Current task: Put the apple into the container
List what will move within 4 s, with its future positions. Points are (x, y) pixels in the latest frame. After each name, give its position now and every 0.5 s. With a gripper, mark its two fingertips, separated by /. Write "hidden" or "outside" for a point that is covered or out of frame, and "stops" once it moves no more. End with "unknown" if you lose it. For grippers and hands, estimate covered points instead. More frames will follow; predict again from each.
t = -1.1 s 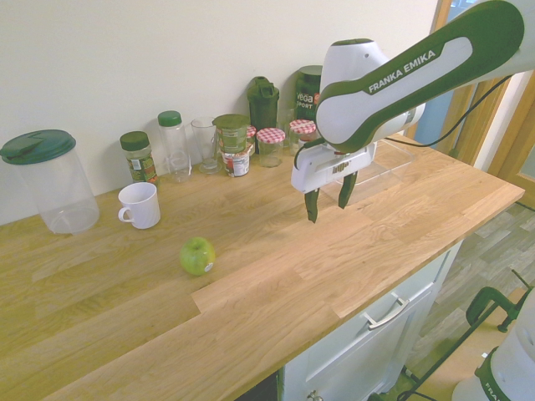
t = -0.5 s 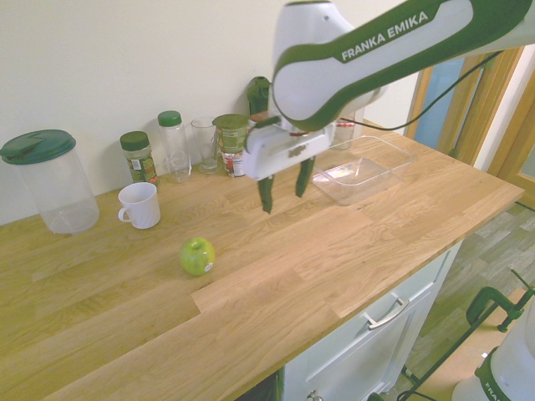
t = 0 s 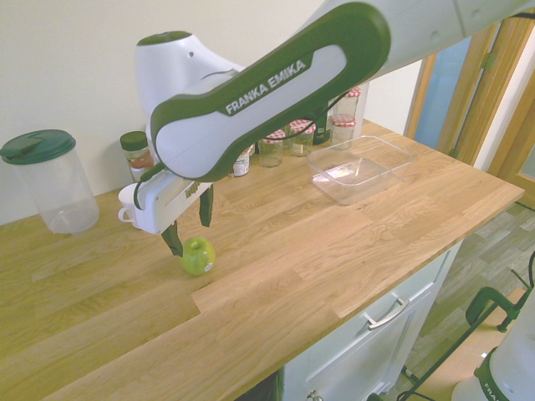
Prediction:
green apple: (197, 256) (197, 256) (197, 256) (198, 245) (203, 191) (292, 147) (350, 144) (365, 157) (355, 168)
white two-finger robot gripper: (179, 255)/(206, 226) (186, 265)/(207, 236) (191, 273)/(207, 244) (192, 264)/(207, 236) (194, 208)/(216, 181) (281, 159)/(309, 145) (337, 154)/(362, 142) (353, 166)/(377, 155) (344, 177)/(367, 166)

